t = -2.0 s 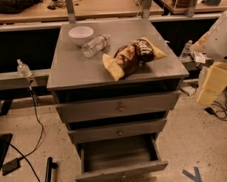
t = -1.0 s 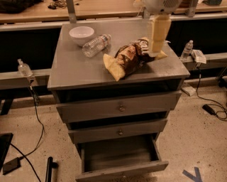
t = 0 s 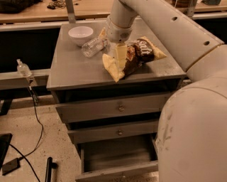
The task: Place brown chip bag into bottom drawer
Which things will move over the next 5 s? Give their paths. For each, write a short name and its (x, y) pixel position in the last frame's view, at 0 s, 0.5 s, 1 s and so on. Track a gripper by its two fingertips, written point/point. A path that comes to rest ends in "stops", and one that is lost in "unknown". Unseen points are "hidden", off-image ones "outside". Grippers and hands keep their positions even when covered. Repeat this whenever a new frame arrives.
brown chip bag: (132, 58) (132, 59) (133, 60) (132, 59) (131, 60) (131, 59) (137, 57) (147, 53) (157, 50) (159, 62) (154, 86)
robot gripper: (121, 70)/(99, 38) (124, 74)/(103, 42) (133, 81)/(114, 50) (129, 80)/(116, 57) (126, 77)/(120, 66) (126, 75)/(120, 65) (131, 71)/(125, 62) (138, 67)/(133, 58) (145, 63)/(141, 53) (147, 75)/(144, 65) (143, 99)/(141, 89)

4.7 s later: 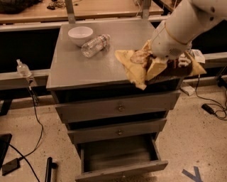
brown chip bag: (159, 66) (154, 92) (149, 107) (140, 123) (131, 148) (132, 148) (141, 146) (144, 147) (141, 151) (139, 151) (137, 150)
robot gripper: (148, 79)/(144, 69) (143, 105)/(141, 94) (140, 119)/(137, 109) (134, 135)/(131, 125) (125, 159)/(123, 149) (127, 159)/(125, 149) (140, 156)/(137, 147) (147, 155)/(143, 146) (145, 159)/(141, 149) (144, 158)/(140, 148) (143, 157)/(138, 146)

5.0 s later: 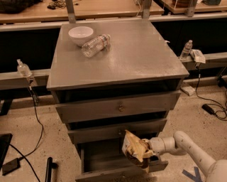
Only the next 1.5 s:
brown chip bag: (137, 150) (137, 146) (132, 151) (125, 156)
robot gripper: (143, 157)/(138, 146) (143, 154)/(137, 141) (144, 158)/(137, 134) (145, 161)/(137, 131)

